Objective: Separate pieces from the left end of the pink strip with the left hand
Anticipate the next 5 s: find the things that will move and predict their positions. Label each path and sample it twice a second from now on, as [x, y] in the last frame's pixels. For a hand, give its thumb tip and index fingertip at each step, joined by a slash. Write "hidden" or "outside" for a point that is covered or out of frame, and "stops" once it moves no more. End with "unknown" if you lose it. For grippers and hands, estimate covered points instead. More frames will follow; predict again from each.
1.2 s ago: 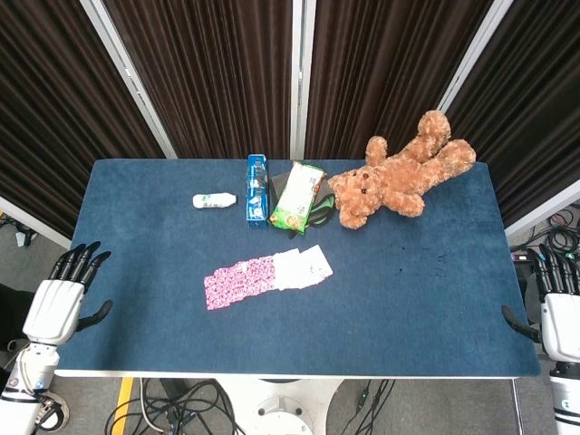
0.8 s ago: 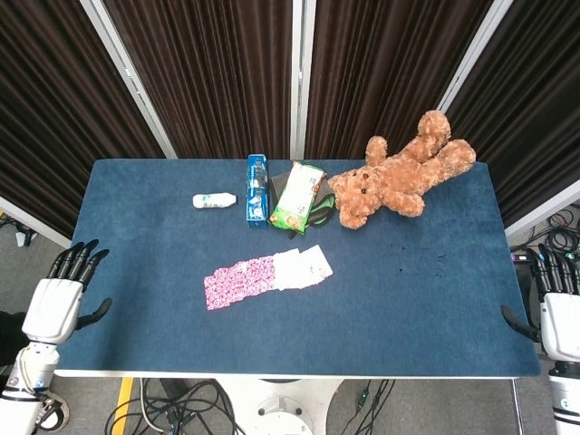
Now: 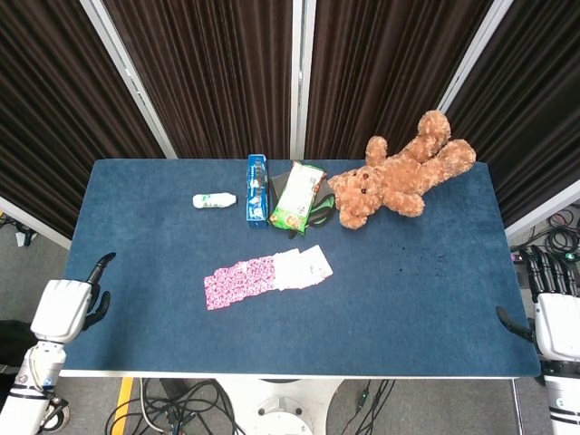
pink patterned card: [217, 292] [217, 292] [217, 292] [217, 292] [217, 292] [211, 289] [194, 279] [182, 272] stops
pink patterned card: [225, 285] [225, 285] [225, 285] [225, 285] [225, 285] [225, 285] [225, 285] [225, 285] [225, 285] [225, 285] [206, 297]
left hand: [107, 292]/[115, 254] [121, 304]/[134, 269] [170, 321]/[188, 290] [197, 322]/[217, 295] [196, 317]/[214, 291] [192, 313]/[212, 288] [174, 299]/[191, 273] [170, 291]/[184, 263] [192, 303]/[209, 276] [203, 310]/[221, 285] [185, 320]/[205, 294]
right hand: [498, 308]/[520, 250] [489, 312]/[507, 255] [486, 309]/[503, 252] [492, 308]/[511, 251] [496, 307]/[516, 250] [496, 307]/[515, 250] [494, 307]/[513, 250] [493, 307]/[512, 250] [494, 308]/[514, 251] [500, 308]/[522, 251] [500, 308]/[522, 251]

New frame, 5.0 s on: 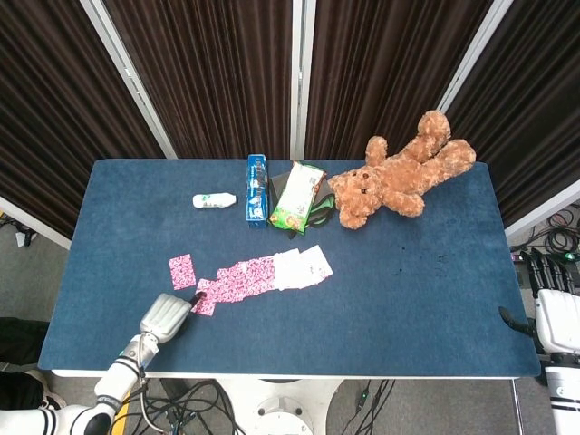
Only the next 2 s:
pink patterned card: [206, 297] [201, 299] [201, 299] [197, 303] [188, 313]
left hand: [185, 320]/[205, 294] [172, 325]/[186, 296] [175, 319]/[191, 291] [178, 323]/[195, 296] [166, 334]/[181, 306]

